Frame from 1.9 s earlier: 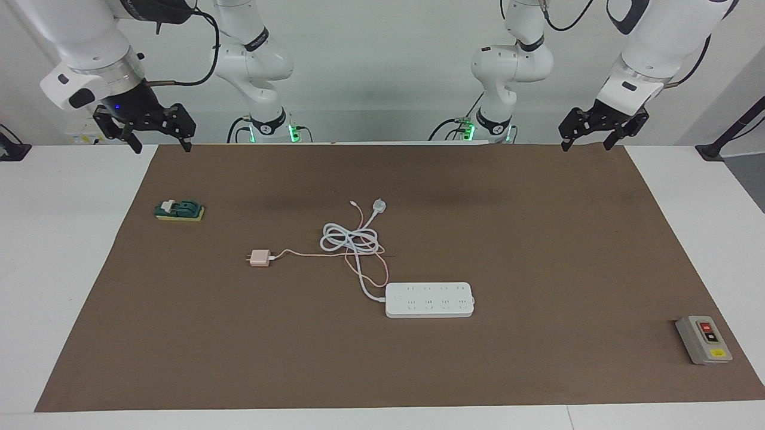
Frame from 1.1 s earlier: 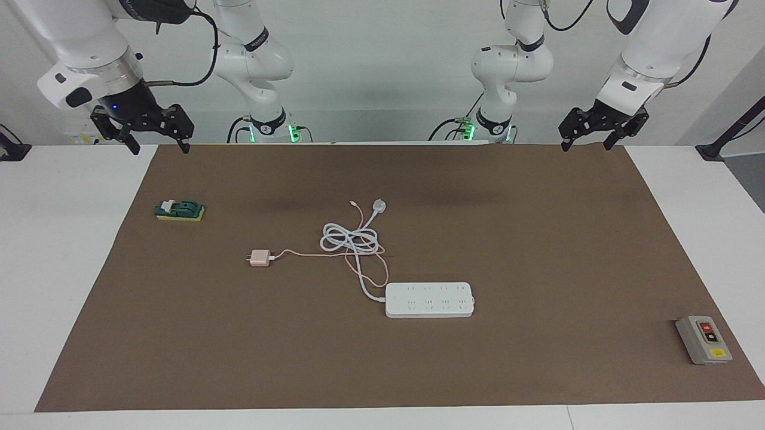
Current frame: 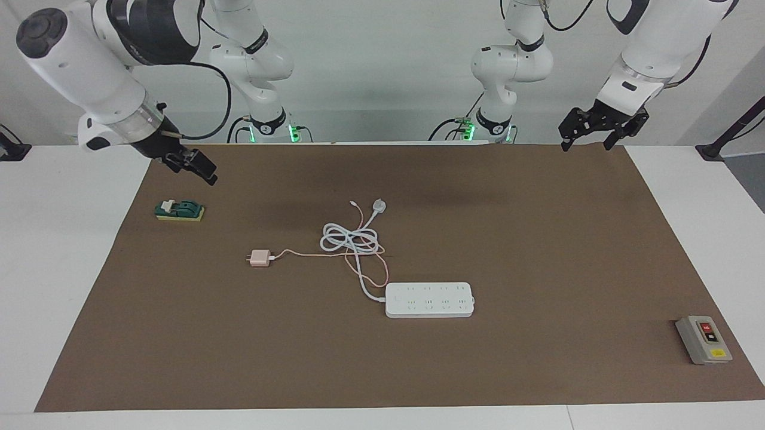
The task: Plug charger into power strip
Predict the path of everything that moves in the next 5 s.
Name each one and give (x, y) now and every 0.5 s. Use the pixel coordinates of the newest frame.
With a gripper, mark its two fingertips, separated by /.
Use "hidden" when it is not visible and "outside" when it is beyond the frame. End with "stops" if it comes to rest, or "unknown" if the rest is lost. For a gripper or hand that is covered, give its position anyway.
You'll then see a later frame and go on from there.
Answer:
pink charger with cable: (259, 258) (259, 258) (259, 258) (259, 258) (259, 258) (259, 258) (260, 257) (262, 255) (270, 255) (307, 249) (359, 241)
robot's left gripper: (567, 147)/(605, 146) (567, 147)/(605, 146) (567, 147)/(605, 146) (567, 147)/(605, 146) (567, 147)/(605, 146) (568, 145)/(606, 143) (547, 141)/(575, 149) (507, 166)/(518, 184) (466, 192)/(464, 212) (437, 201)/(433, 221) (428, 202)/(425, 223)
robot's right gripper: (181, 170)/(213, 182) (213, 197)/(229, 220) (240, 218)/(244, 247) (246, 235)/(247, 266) (255, 238)/(258, 266) (256, 241)/(258, 269) (256, 244)/(258, 270) (259, 250)/(260, 264) (264, 253)/(265, 268) (299, 246)/(300, 261) (352, 237)/(354, 253)

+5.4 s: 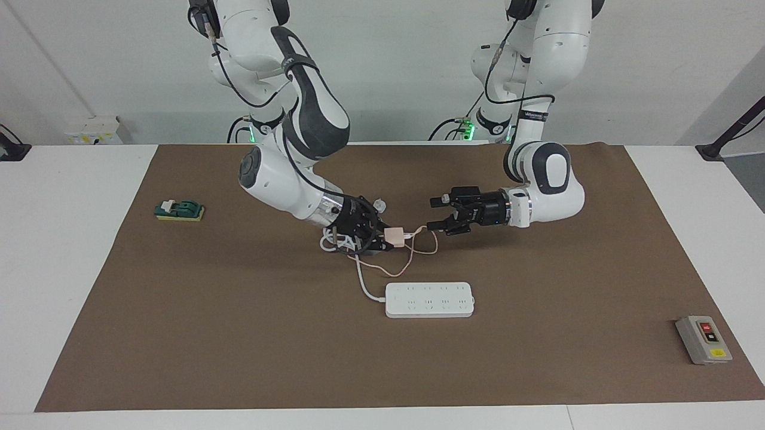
pink charger with cable: (394, 237) (413, 233) stops
robot's left gripper: (433, 204)/(430, 227) (456, 221)/(451, 243) (449, 223)/(444, 244) (434, 219)/(431, 239) (426, 219)/(424, 239) (420, 220)/(419, 240) (421, 221)/(419, 241) (421, 221)/(419, 241) (416, 228)/(415, 239) stops
robot's right gripper: (387, 232)/(389, 248) (409, 228)/(411, 243) (407, 230)/(408, 246) (408, 229)/(410, 245) (408, 229)/(410, 245) (409, 229)/(410, 245) (409, 229)/(410, 245) (409, 229)/(410, 245) (409, 229)/(410, 245) (408, 228)/(409, 246) (400, 223)/(401, 256)

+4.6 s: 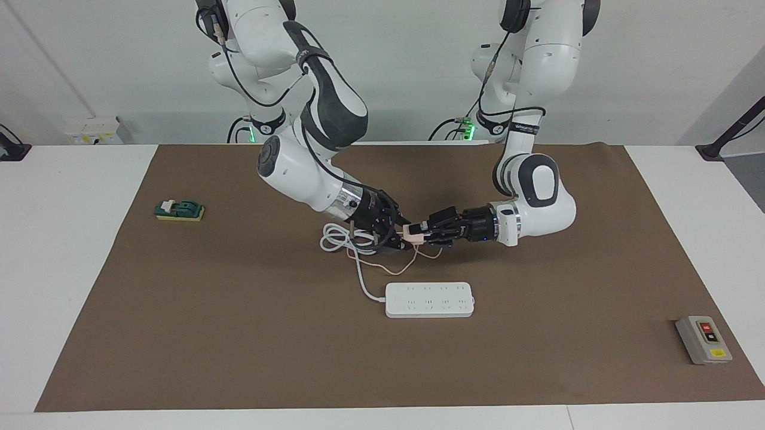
pink charger with cable: (412, 234) (414, 237) (427, 251) (452, 252) (472, 247) (491, 243) (500, 238) (513, 234) (512, 237) (481, 250) (470, 266)
robot's left gripper: (412, 231)/(412, 238) (414, 233)/(414, 240) (425, 247)/(426, 254) (450, 250)/(455, 254) (471, 241)/(480, 243) (485, 243)/(494, 244) (499, 239)/(507, 235) (504, 235)/(511, 230) (515, 242)/(516, 233) (482, 257)/(479, 246) (470, 279)/(466, 268)
robot's right gripper: (408, 228)/(409, 247) (397, 224)/(398, 257) (352, 234)/(347, 269) (298, 226)/(300, 257) (246, 226)/(269, 242) (195, 215)/(234, 218) (162, 178)/(206, 175) (160, 156)/(204, 154) stops

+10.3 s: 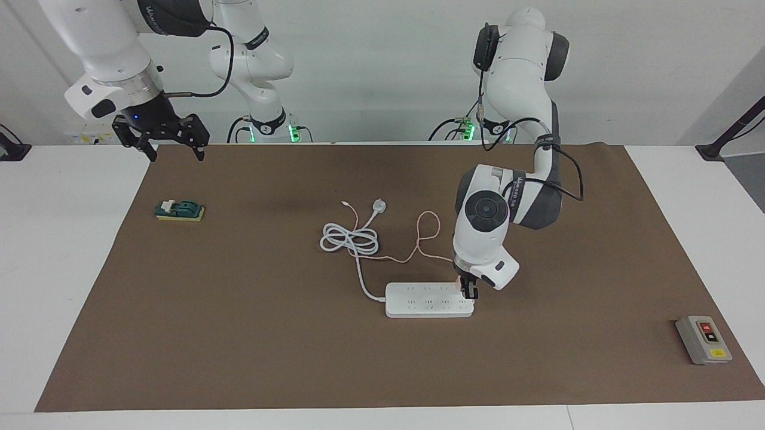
robot's left gripper: (466, 289)/(464, 278) (465, 291)/(464, 280) (464, 290)/(463, 279) (463, 290)/(461, 279) (463, 290)/(461, 279) (462, 290)/(461, 280) (462, 290)/(461, 279) (461, 292)/(459, 267) (468, 282)/(468, 250) (499, 251)/(515, 223) (565, 202)/(599, 188)

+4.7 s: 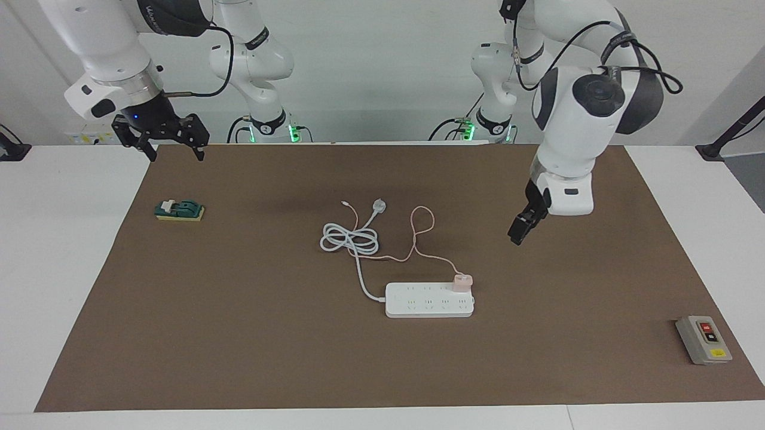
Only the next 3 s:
robot's left gripper: (521, 238)/(544, 215) (583, 180)/(619, 170) (587, 162)/(623, 153) (580, 161)/(618, 156) (571, 161)/(610, 157) (570, 161)/(609, 158) (566, 163)/(604, 159)

